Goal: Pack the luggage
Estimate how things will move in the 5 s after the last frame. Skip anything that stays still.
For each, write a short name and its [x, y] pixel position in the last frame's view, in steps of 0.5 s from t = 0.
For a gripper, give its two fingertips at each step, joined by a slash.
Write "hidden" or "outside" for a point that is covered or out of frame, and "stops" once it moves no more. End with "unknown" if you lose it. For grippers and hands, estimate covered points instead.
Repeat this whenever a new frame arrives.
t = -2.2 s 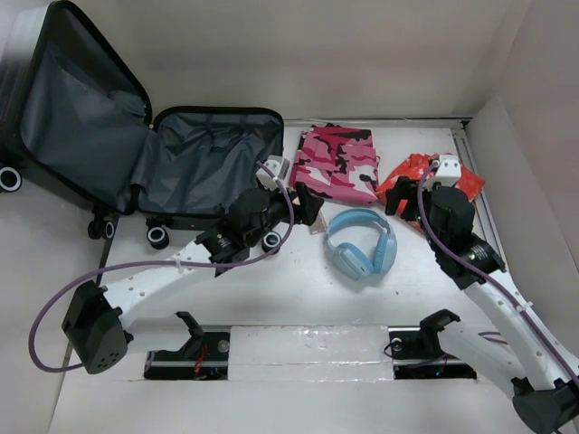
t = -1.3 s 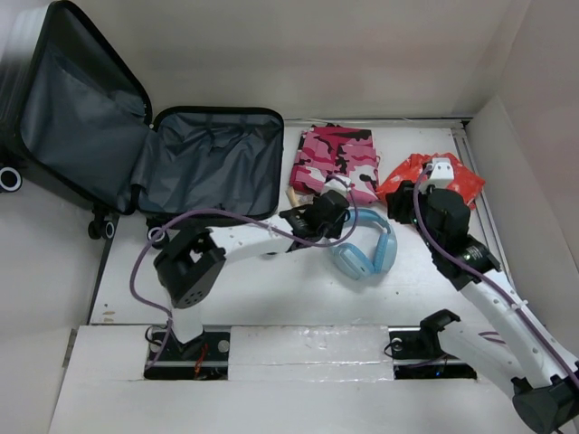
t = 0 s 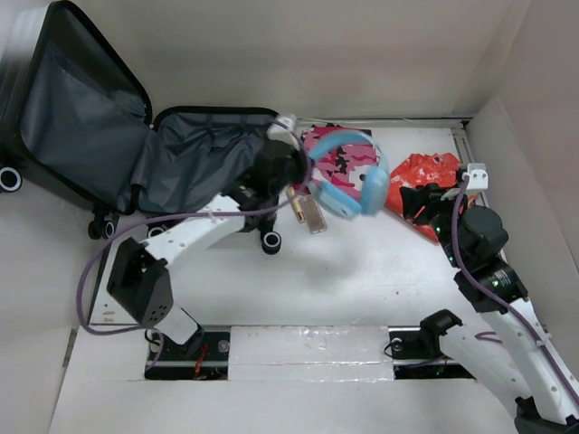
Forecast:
light blue headphones: [348, 175] [256, 158] [237, 166] stops
robot's left gripper: [310, 162]/[313, 162] [202, 162]/[204, 159] [206, 171]/[224, 152] [245, 196]/[264, 187] [241, 192]/[259, 185] [242, 192]/[260, 186] [241, 192]/[259, 185] [241, 192]/[259, 185] [242, 193]/[260, 186] [241, 192]/[259, 186] [234, 194]/[251, 186]
robot's right gripper: [402, 186]/[416, 185] [386, 192]/[399, 191] [345, 207]/[364, 201] [314, 229]/[319, 227] [293, 210]/[300, 207] [296, 212]/[298, 211] [292, 215]/[299, 212] [298, 204]/[305, 201] [299, 214]/[304, 212] [300, 216]/[304, 215] [289, 183]/[293, 181]

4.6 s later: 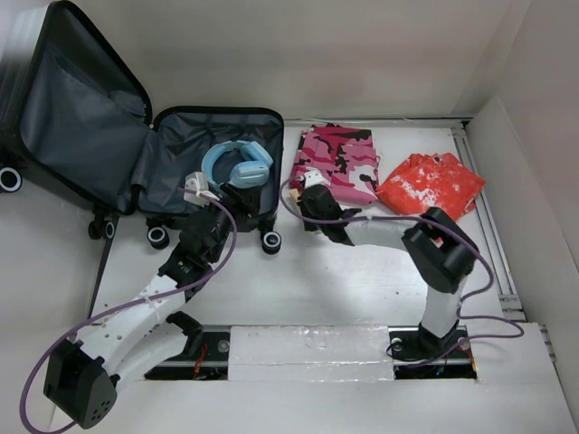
gold cosmetic tube: [299, 204] hidden hidden [223, 196] [223, 196] [223, 196] [223, 196] [223, 196] [223, 196] hidden [223, 196]
robot's left gripper: [240, 193]/[258, 186] [228, 193]/[245, 184] [251, 185]/[271, 177] [312, 218]/[337, 215] [311, 222]/[334, 216] [307, 222]/[326, 217] [299, 226]/[320, 221] [298, 225]/[319, 222] [300, 226]/[315, 224] [294, 185]/[311, 179] [192, 179]/[202, 167]
robot's right gripper: [305, 216]/[309, 215] [268, 176]/[272, 174] [283, 173]/[296, 168] [369, 201]/[385, 200] [374, 204]/[390, 204] stops

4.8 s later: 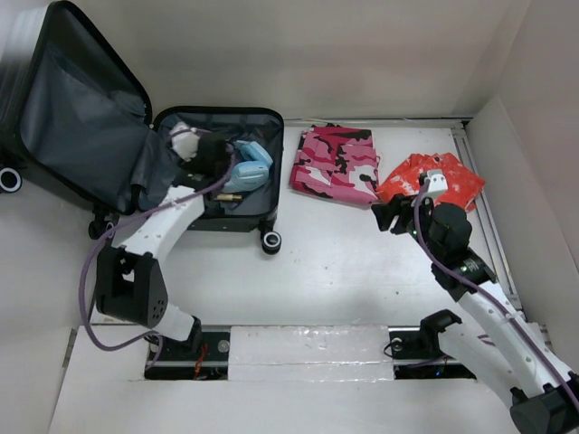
pink camouflage garment: [336, 165] [336, 165] [336, 165] [336, 165] [336, 164] [337, 161] [311, 153] [257, 149] [223, 159] [207, 167] [206, 167]
robot's left gripper: [210, 169]/[222, 157] [215, 174]/[232, 156] [319, 190]/[339, 178] [324, 211]/[338, 196] [329, 194]/[336, 183] [327, 186]/[329, 185] [293, 129]/[296, 128] [222, 132]/[225, 131] [158, 161]/[164, 158] [215, 120]/[250, 112] [351, 199]/[381, 201]
robot's right gripper: [373, 205]/[390, 202] [369, 207]/[386, 204] [379, 201]/[397, 199] [380, 203]/[399, 201] [380, 204]/[398, 201] [386, 205]/[404, 202] [382, 202]/[400, 198] [380, 201]/[398, 196] [381, 202]/[399, 196] [382, 201]/[400, 196] [424, 172]/[446, 169]

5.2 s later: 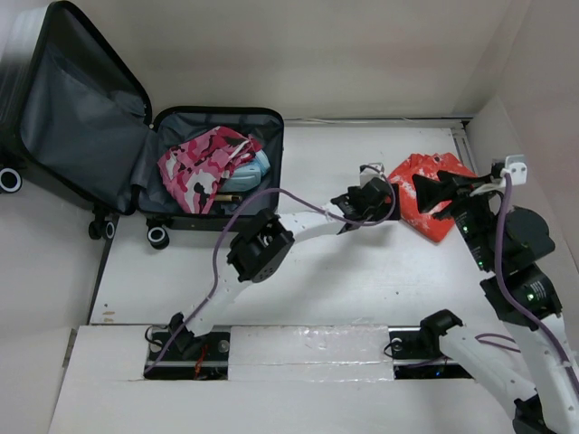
light blue headphones: [235, 166] [235, 166] [235, 166] [235, 166] [233, 166] [233, 166] [233, 166] [233, 166] [233, 166] [233, 166] [247, 162]
gold cosmetic tube: [223, 196] [223, 196] [223, 196] hidden [221, 197] [221, 197] [221, 197] [221, 197] [221, 197] [221, 197] [236, 194]
pink camouflage garment: [206, 167] [206, 167] [206, 167] [206, 167] [205, 168] [205, 168] [205, 168] [205, 168] [205, 168] [205, 168] [224, 165]
red and white garment: [431, 193] [431, 193] [422, 195] [360, 164] [265, 140] [245, 134] [207, 153] [201, 158] [201, 158] [201, 158] [219, 153]
suitcase with astronaut print: [138, 137] [138, 137] [138, 137] [138, 137] [137, 138] [137, 138] [137, 138] [137, 138] [137, 138] [137, 138] [186, 140]
robot's left gripper: [368, 211]/[398, 210] [391, 208]/[416, 198] [383, 207]/[386, 206] [330, 148]/[333, 148] [225, 141]/[228, 140] [207, 127]/[210, 125] [164, 172]/[168, 167] [119, 160]/[141, 137] [56, 201]/[73, 167] [45, 179]/[47, 175] [135, 167]/[140, 164]
robot's right gripper: [415, 172]/[437, 169] [406, 179]/[427, 175] [411, 187]/[432, 180] [400, 189]/[420, 183] [391, 193]/[410, 186] [391, 196]/[409, 188] [385, 200]/[404, 192] [371, 204]/[382, 199] [355, 217]/[366, 209] [352, 219]/[362, 210] [347, 221]/[357, 212]

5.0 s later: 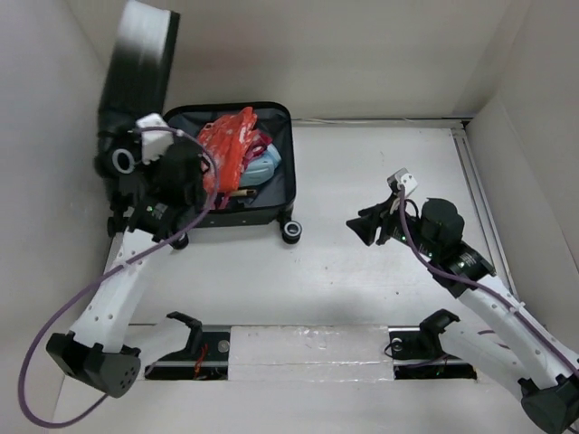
light blue headphones: [248, 162] [268, 157] hidden hidden hidden hidden hidden hidden hidden hidden hidden
pink camouflage garment: [224, 165] [246, 159] hidden hidden hidden hidden hidden hidden hidden hidden hidden
red and white garment: [220, 153] [241, 148] hidden hidden hidden hidden hidden hidden hidden hidden hidden
suitcase with astronaut print: [188, 140] [226, 136] [241, 142] [241, 142] [241, 143] [258, 144] [274, 149] [277, 150] [277, 150] [295, 165] [313, 179]
robot's left gripper: [145, 169]/[152, 166] [274, 190]/[278, 191] [326, 203]/[341, 218] [140, 129]/[155, 112] [155, 171]/[165, 155] [177, 198]/[185, 182] [208, 211]/[220, 200] [205, 194]/[217, 183] [196, 187]/[207, 175] [199, 189]/[210, 177] [198, 181]/[209, 168]
robot's right gripper: [347, 221]/[357, 212] [341, 215]/[355, 208] [350, 194]/[363, 190] [335, 166]/[344, 165] [314, 165]/[322, 165] [328, 204]/[335, 203] [339, 207]/[355, 204] [254, 225]/[275, 206] [232, 222]/[256, 207] [254, 218]/[270, 212] [344, 244]/[373, 237]

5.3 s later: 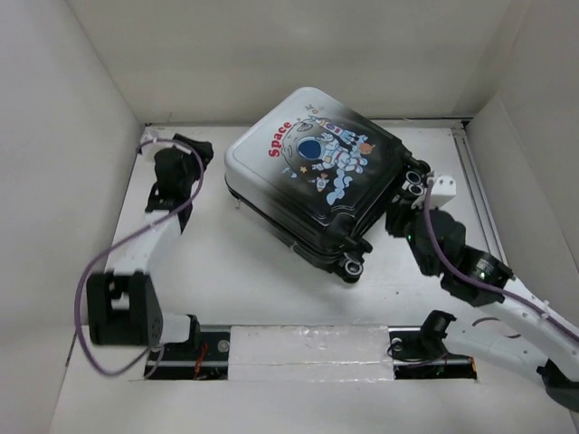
robot's left gripper: [198, 160]/[209, 145] [229, 156]/[239, 144] [221, 179]/[231, 167] [231, 221]/[244, 213] [245, 234]/[258, 228] [241, 235]/[252, 228] [257, 239]/[265, 235] [272, 245]/[278, 243] [281, 250]/[287, 249] [293, 259]/[299, 259] [300, 259]/[305, 259]
robot's right gripper: [388, 202]/[394, 202] [408, 211]/[408, 211] [376, 193]/[376, 193] [356, 134]/[364, 133] [352, 124]/[356, 122] [326, 264]/[330, 259] [326, 255]/[333, 250] [331, 256]/[339, 251] [338, 258]/[339, 257] [334, 264]/[334, 264] [315, 274]/[315, 274]

